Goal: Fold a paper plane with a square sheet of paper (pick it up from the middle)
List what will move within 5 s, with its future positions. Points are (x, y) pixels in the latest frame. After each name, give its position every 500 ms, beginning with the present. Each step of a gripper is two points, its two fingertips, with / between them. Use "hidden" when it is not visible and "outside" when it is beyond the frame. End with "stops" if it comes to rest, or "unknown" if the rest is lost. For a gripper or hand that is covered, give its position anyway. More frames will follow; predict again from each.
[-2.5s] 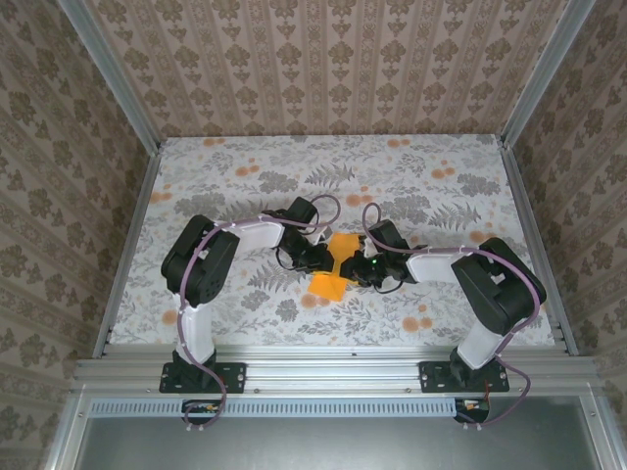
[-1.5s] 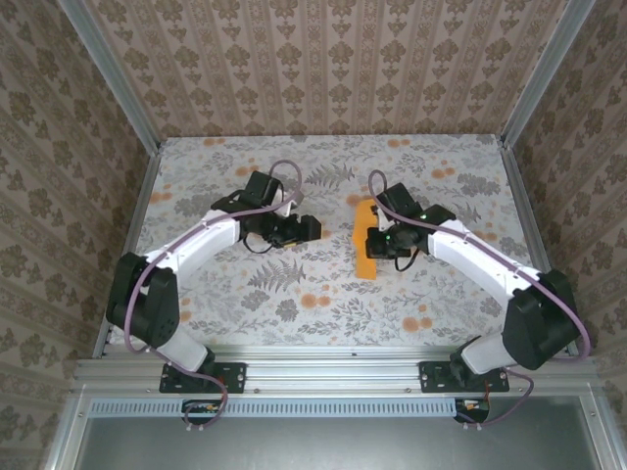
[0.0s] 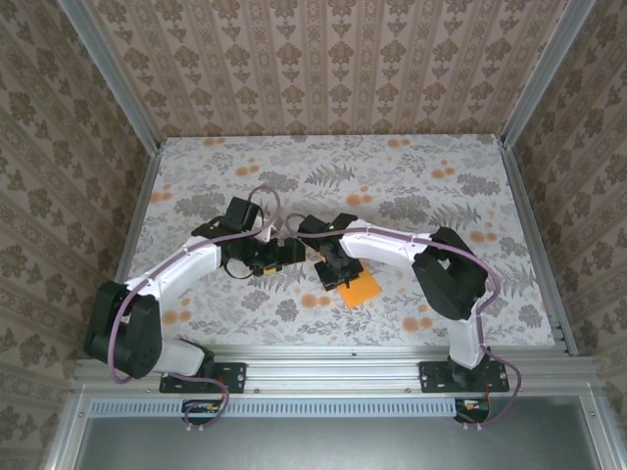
robot's left gripper: (281, 268)/(304, 260) (287, 269)/(309, 261) (327, 266)/(342, 263) (336, 277)/(344, 276) stops
robot's right gripper: (332, 285)/(345, 281) (337, 261)/(353, 262) (365, 265)/(378, 270) (372, 271)/(385, 277) (371, 276)/(384, 281) (358, 278)/(369, 283) (363, 275)/(375, 279) (358, 274)/(369, 278) (361, 273)/(370, 278) (364, 273)/(367, 274) (358, 279)/(359, 279)

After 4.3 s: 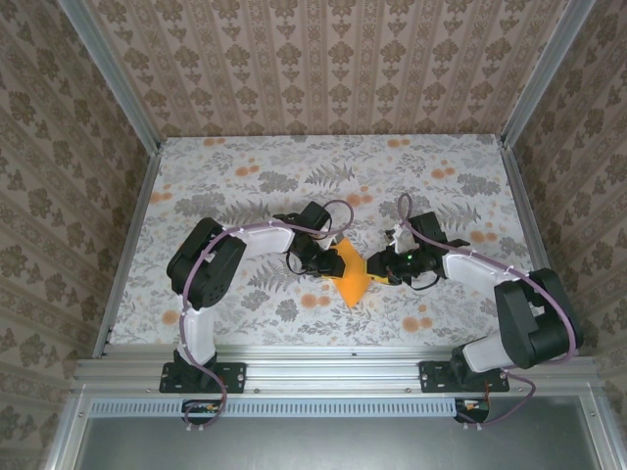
robot's right gripper: (363, 272)/(368, 276) (363, 276)/(363, 277) (350, 281)/(351, 281) (351, 278)/(352, 278) (347, 277)/(348, 278) (345, 276)/(345, 277) (343, 276)/(343, 276) stops

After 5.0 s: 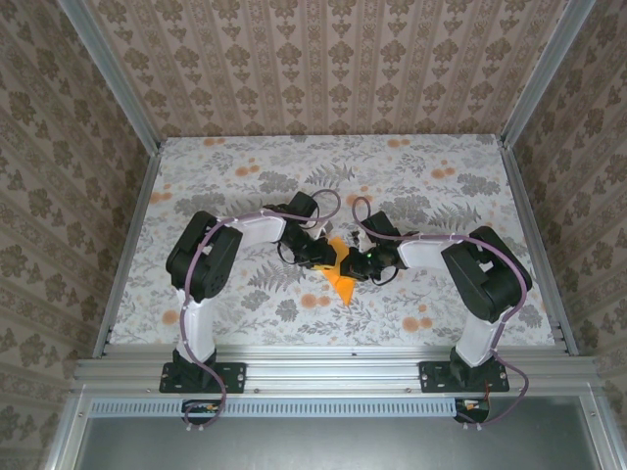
robot's left gripper: (328, 269)/(334, 268) (328, 269)/(334, 267) (326, 268)/(332, 266) (325, 268)/(331, 266) (329, 274)/(334, 273) stops

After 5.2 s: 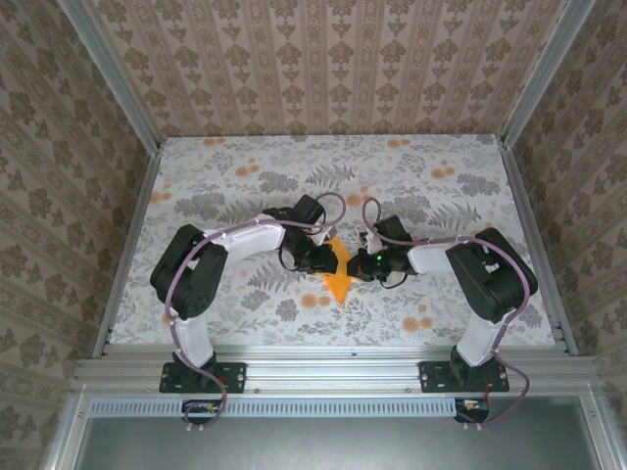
robot's left gripper: (329, 274)/(334, 274) (344, 291)/(348, 291) (341, 302)/(345, 302) (340, 303)/(344, 304) (338, 312)/(342, 313) (336, 311)/(340, 311) (335, 280)/(339, 280) (335, 289)/(338, 289) stops
robot's right gripper: (345, 274)/(345, 275) (344, 277)/(344, 277) (344, 277)/(344, 278) (344, 278)/(344, 278) (343, 281)/(344, 281) (343, 281)/(344, 281) (344, 280)/(344, 281) (343, 280)/(344, 280) (344, 278)/(345, 278) (348, 261)/(348, 262) (347, 267)/(347, 267)

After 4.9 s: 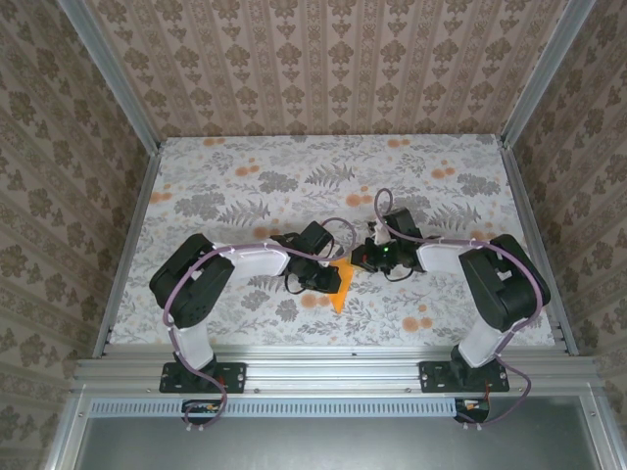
robot's right gripper: (348, 263)/(348, 263) (345, 274)/(346, 275) (350, 266)/(351, 267) (352, 269)/(357, 272) (345, 273)/(351, 276) (340, 273)/(346, 276) (338, 274)/(341, 275) stops

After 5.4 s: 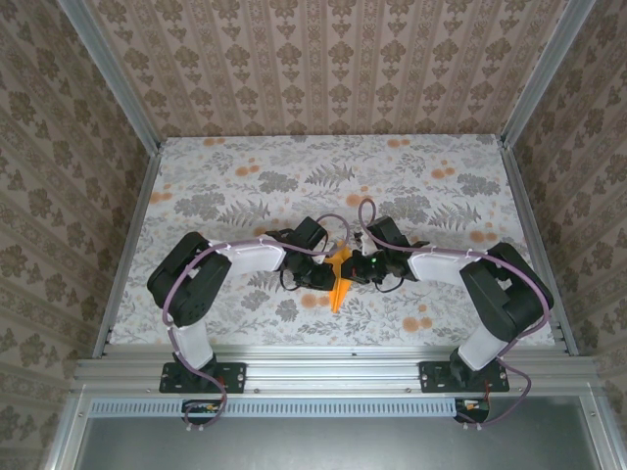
robot's left gripper: (327, 287)/(330, 287) (328, 287)/(330, 287) (328, 286)/(329, 286) (324, 283)/(325, 283) (319, 280)/(320, 280) stops
robot's right gripper: (339, 276)/(340, 277) (336, 277)/(337, 277) (334, 279)/(335, 279) (332, 276)/(332, 277) (331, 275)/(332, 275) (331, 275)/(331, 276) (329, 275)/(330, 275) (326, 275)/(327, 275) (324, 274)/(324, 274) stops

